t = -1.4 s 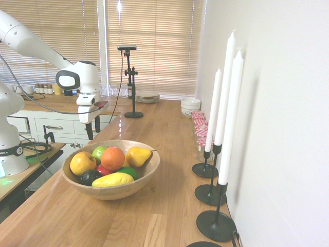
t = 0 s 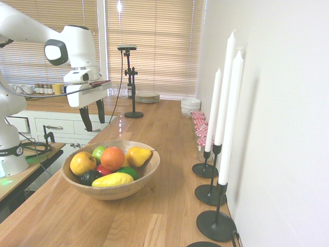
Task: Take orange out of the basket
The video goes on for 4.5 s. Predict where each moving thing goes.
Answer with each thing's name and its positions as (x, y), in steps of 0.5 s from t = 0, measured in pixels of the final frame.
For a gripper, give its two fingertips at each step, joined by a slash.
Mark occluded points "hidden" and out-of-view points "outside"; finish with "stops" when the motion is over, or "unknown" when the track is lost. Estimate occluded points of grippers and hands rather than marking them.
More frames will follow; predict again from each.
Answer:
orange: (113, 158) (113, 158) (113, 158) (112, 160) (116, 147) (124, 126) (133, 105) (133, 116) (132, 129) (132, 134)
robot gripper: (90, 131)/(102, 123) (95, 146)/(110, 135) (99, 164)/(114, 149) (102, 173)/(116, 158) (110, 163)/(121, 149) (121, 140)/(127, 128) (132, 118)/(133, 108) (131, 129)/(133, 120) (131, 141)/(132, 132) (131, 145)/(132, 136)

